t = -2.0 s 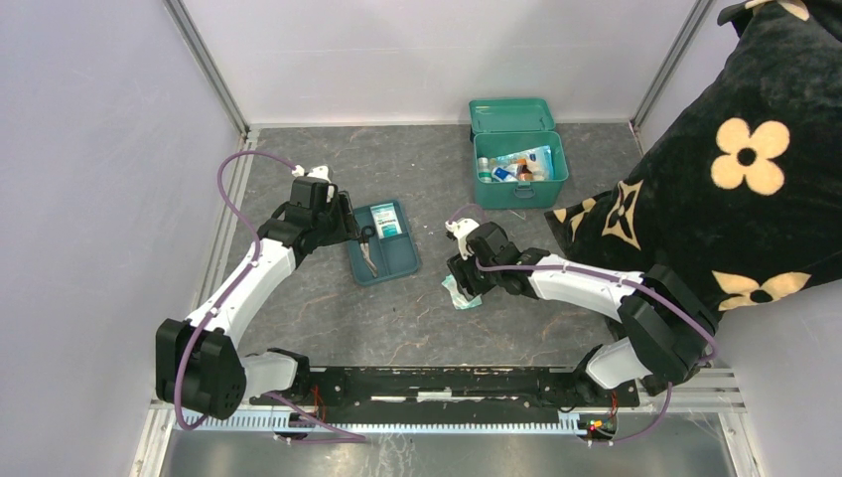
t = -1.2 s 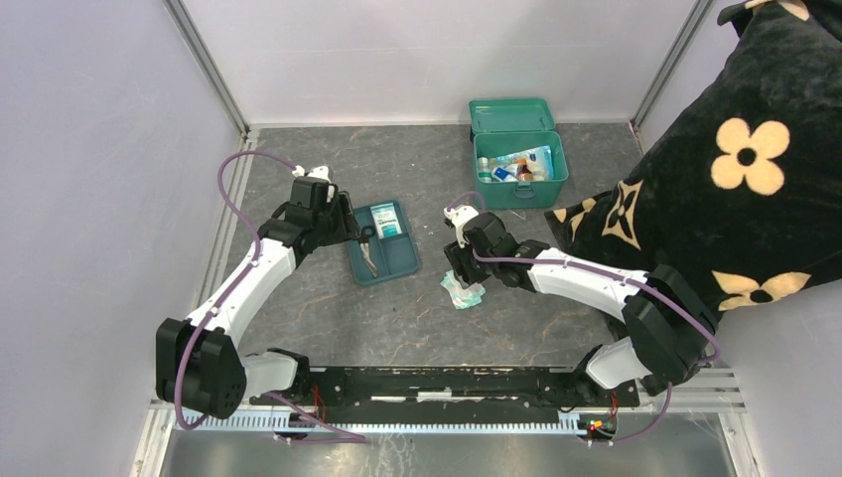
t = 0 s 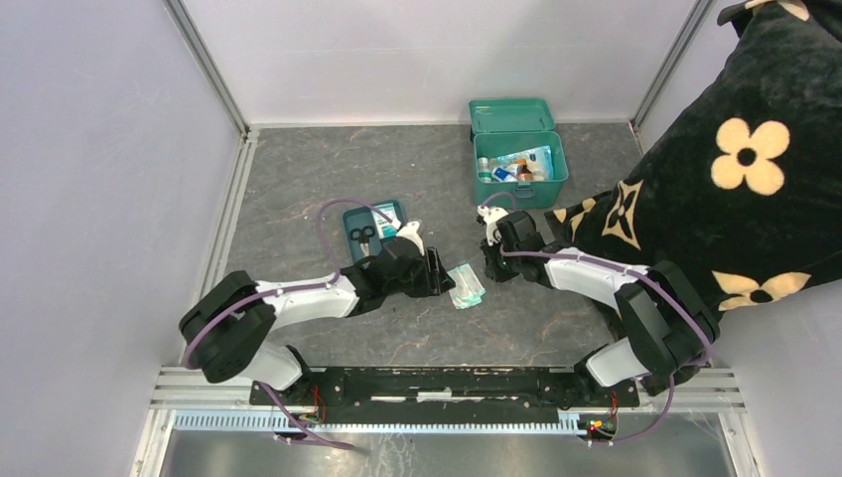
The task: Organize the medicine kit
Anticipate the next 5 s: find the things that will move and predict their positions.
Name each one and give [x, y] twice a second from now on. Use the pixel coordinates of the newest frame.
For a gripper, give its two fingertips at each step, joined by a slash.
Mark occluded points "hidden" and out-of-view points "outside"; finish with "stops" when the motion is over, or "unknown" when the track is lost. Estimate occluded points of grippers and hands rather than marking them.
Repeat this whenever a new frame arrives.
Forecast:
teal-and-white packet: [463, 285] [464, 283] [464, 285] [464, 285] [464, 285] [457, 286] [427, 263] [400, 248] [395, 249] [399, 254] [400, 256]
robot's left gripper: [437, 284]/[454, 283] [440, 293]/[457, 291] [443, 291]/[460, 288] [446, 290]/[460, 288] [451, 290]/[458, 289] [451, 291]/[451, 291] [433, 276]/[433, 276] [393, 246]/[393, 246] [393, 257]/[393, 257] [392, 259]/[394, 259] [386, 255]/[403, 250]
robot's right gripper: [486, 273]/[487, 272] [483, 278]/[483, 278] [479, 287]/[479, 287] [477, 291]/[477, 291] [475, 292]/[475, 292] [482, 289]/[482, 289] [492, 270]/[492, 270] stops

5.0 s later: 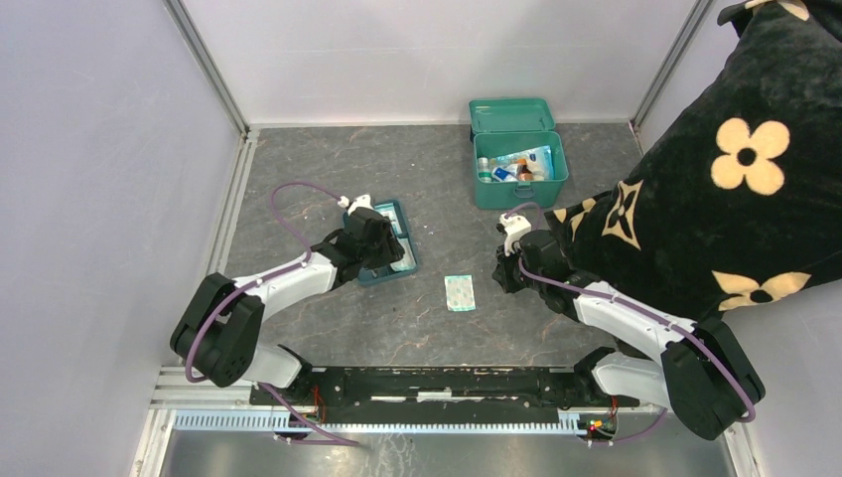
teal-and-white packet: [459, 293] [459, 293] [459, 293] [459, 292] [461, 290] [458, 290] [439, 267] [400, 256] stops
robot's left gripper: [386, 255]/[403, 250] [381, 252]/[401, 246] [428, 273]/[447, 274] [442, 284]/[458, 285] [454, 285]/[458, 286] [451, 286]/[451, 286] [436, 263]/[436, 263] [389, 238]/[389, 238] [392, 243]/[392, 243] [388, 244]/[399, 242] [378, 227]/[394, 226]
robot's right gripper: [493, 274]/[493, 274] [494, 279]/[494, 279] [482, 295]/[482, 295] [474, 297]/[474, 297] [473, 295]/[473, 295] [478, 291]/[478, 291] [481, 287]/[481, 287] [482, 288]/[482, 288] [483, 290]/[483, 290] [483, 290]/[483, 290] [475, 284]/[475, 284]

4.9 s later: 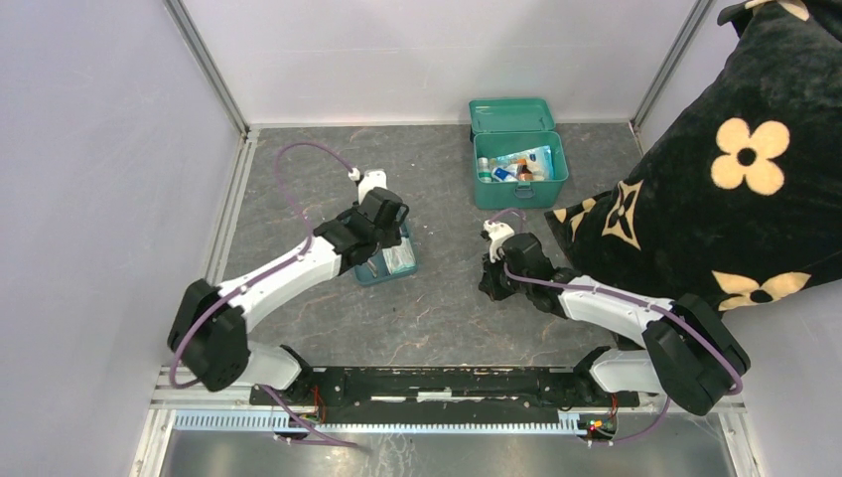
green medicine box with hinged lid: [518, 154] [518, 154] [518, 154] [518, 154] [518, 154] [518, 154] [518, 154] [518, 154] [518, 154] [520, 155] [538, 173]
robot's left gripper: [379, 232]/[394, 230] [342, 213]/[363, 211] [329, 225]/[354, 221] [327, 225]/[354, 221] [320, 223]/[348, 218] [300, 223]/[329, 215] stops
robot's right gripper: [478, 286]/[478, 286] [410, 245]/[410, 245] [394, 250]/[394, 250] [399, 256]/[399, 256] [394, 242]/[394, 242] [379, 225]/[384, 221] [397, 220]/[404, 215] [475, 177]/[495, 149] [492, 195]/[502, 168] [489, 190]/[491, 182] [485, 187]/[485, 187]

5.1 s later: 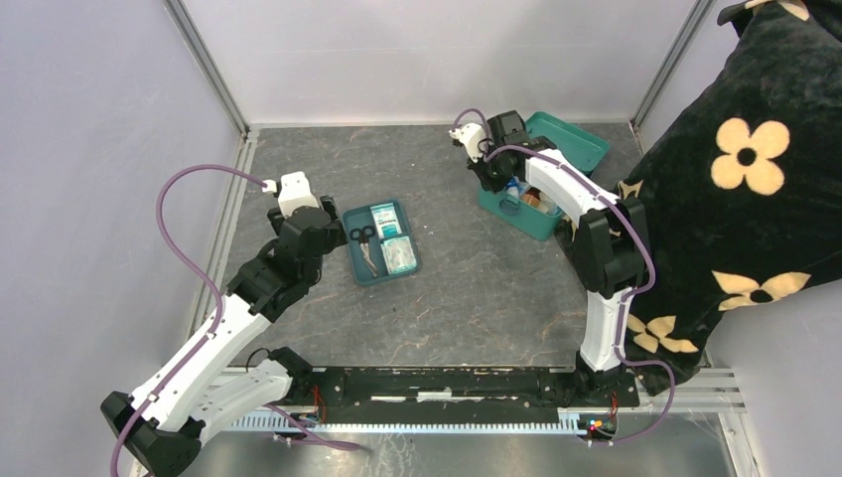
teal-and-white packet: [399, 256] [399, 256] [399, 256] [399, 256] [399, 256] [398, 255] [395, 252] hidden hidden hidden [375, 241]
teal-and-white packet: [399, 256] [399, 256] [399, 256] [399, 256] [399, 256] [398, 255] [395, 252] hidden hidden hidden [375, 241]
dark teal tray with scissors: [382, 241] [382, 241] [382, 241] [382, 241] [382, 241] [380, 241] [377, 241] [378, 244] [375, 244] [363, 240] [350, 236]
green medicine box with hinged lid: [542, 177] [499, 198] [480, 207] stops
robot's left gripper: [304, 225]/[334, 217] [305, 223]/[336, 215] [305, 223]/[336, 215] [299, 223]/[330, 214] [297, 223]/[329, 213] [297, 223]/[329, 214] [299, 224]/[331, 214] [299, 224]/[331, 214] [299, 224]/[330, 214] [286, 223]/[317, 212] [240, 212]/[274, 193]
robot's right gripper: [483, 187]/[483, 187] [427, 197]/[427, 197] [408, 199]/[414, 196] [377, 219]/[385, 215] [379, 249]/[387, 245] [377, 249]/[380, 248] [376, 245]/[378, 244] [383, 250]/[386, 248] [381, 249]/[383, 248] [385, 252]/[385, 252] [361, 234]/[361, 234]

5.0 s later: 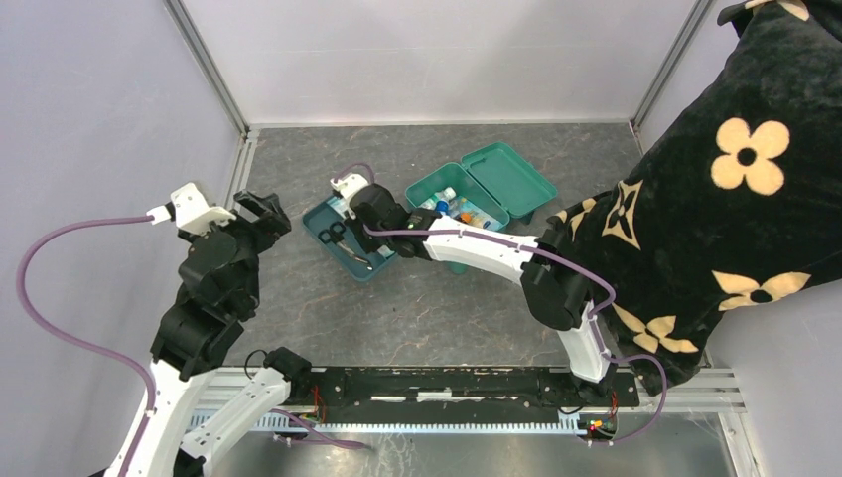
teal-and-white packet: [375, 241] [403, 222] [444, 210] [476, 202] [479, 207] [482, 212] [484, 215] [484, 215] [484, 215] [475, 217] [453, 224]
teal-and-white packet: [375, 241] [403, 222] [444, 210] [476, 202] [479, 207] [482, 212] [484, 215] [484, 215] [484, 215] [475, 217] [453, 224]
dark teal tray with scissors: [350, 236] [376, 217] [418, 205] [449, 198] [453, 202] [456, 207] [458, 209] [458, 209] [458, 209] [450, 210] [431, 212]
green medicine box with hinged lid: [480, 207] [480, 207] [480, 207] [480, 207] [480, 207] [480, 207] [480, 207] [480, 207] [480, 207] [475, 209] [461, 216]
robot's left gripper: [241, 212]/[275, 193] [244, 214]/[280, 196] [285, 214]/[321, 205] [302, 227]/[337, 220] [306, 228]/[340, 221] [307, 228]/[341, 221] [308, 228]/[343, 222] [308, 228]/[343, 222] [308, 228]/[343, 222] [322, 234]/[356, 230] [328, 235]/[362, 232]
robot's right gripper: [361, 235]/[361, 235] [395, 183]/[395, 183] [454, 193]/[454, 193] [460, 195]/[460, 195] [461, 202]/[461, 202] [461, 207]/[461, 207] [462, 213]/[462, 213] [460, 215]/[468, 210] [481, 186]/[486, 183] [516, 198]/[516, 198] [485, 212]/[485, 212]

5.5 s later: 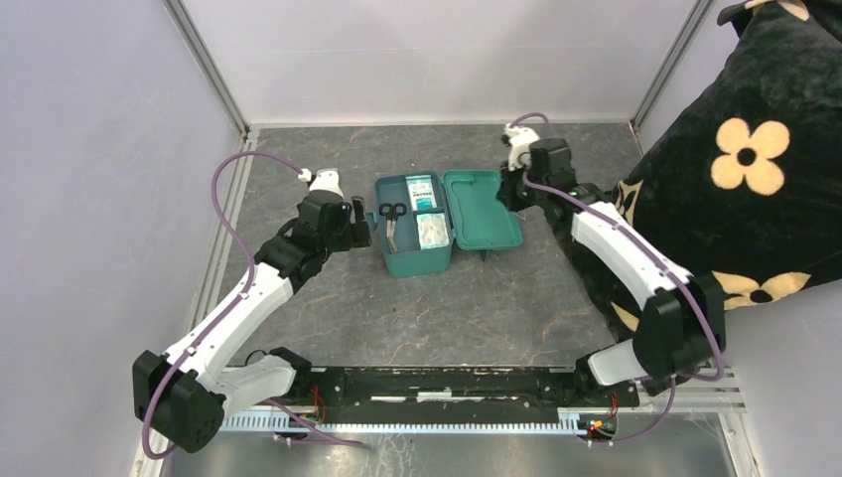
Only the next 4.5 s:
green medicine box with hinged lid: [447, 221] [447, 221] [447, 221] [447, 221] [447, 218] [446, 213] [432, 207] [413, 219] stops
robot's left gripper: [333, 231]/[366, 228] [352, 204]/[378, 199] [362, 195]/[381, 192] [365, 201]/[378, 198] [371, 201]/[380, 199] [371, 201]/[379, 200] [371, 202]/[381, 200] [310, 182]/[336, 172] [332, 194]/[362, 185] [361, 210]/[387, 202]
robot's right gripper: [499, 195]/[500, 195] [540, 203]/[542, 203] [521, 225]/[522, 225] [511, 226]/[511, 226] [511, 212]/[511, 212] [508, 193]/[508, 194] [473, 193]/[474, 193] [437, 194]/[438, 193] [436, 200]/[441, 198] [447, 212]/[459, 207]

